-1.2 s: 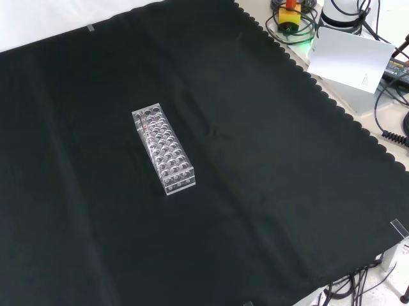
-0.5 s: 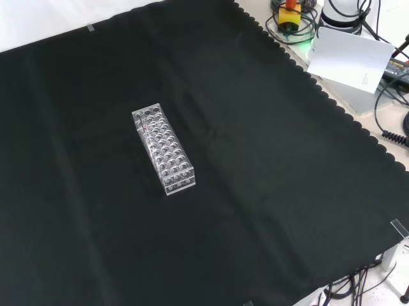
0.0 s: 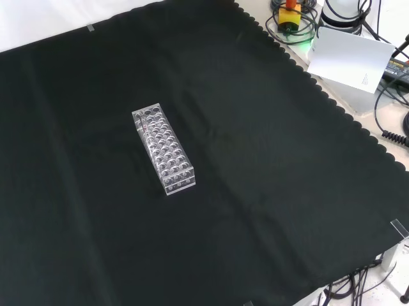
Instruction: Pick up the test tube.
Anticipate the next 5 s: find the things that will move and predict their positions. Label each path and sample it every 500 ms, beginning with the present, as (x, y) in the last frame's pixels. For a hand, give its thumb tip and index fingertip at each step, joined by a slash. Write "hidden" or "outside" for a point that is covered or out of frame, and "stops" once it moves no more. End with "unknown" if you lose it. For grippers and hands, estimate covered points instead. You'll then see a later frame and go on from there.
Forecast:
clear glass test tube: (146, 134) (146, 134) (146, 134) (146, 134) (146, 134) (146, 134) (146, 134) (146, 134) (144, 132) (141, 130) (138, 128)
white and black robot hand: outside outside (173, 42)/(121, 39) (161, 69)/(117, 71) (160, 87)/(120, 91) (159, 105)/(123, 112) (156, 117)/(125, 125) (151, 120)/(130, 123) (148, 120)/(130, 121) (145, 118)/(129, 120) (141, 116)/(127, 120)

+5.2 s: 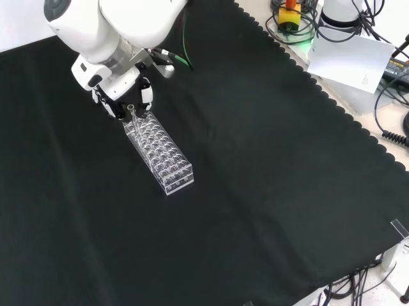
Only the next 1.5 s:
clear glass test tube: (136, 128) (132, 116) (127, 101) (124, 91)
white and black robot hand: (140, 115)/(127, 120) (139, 104)/(121, 105) (137, 91)/(116, 89) (135, 80)/(112, 79)

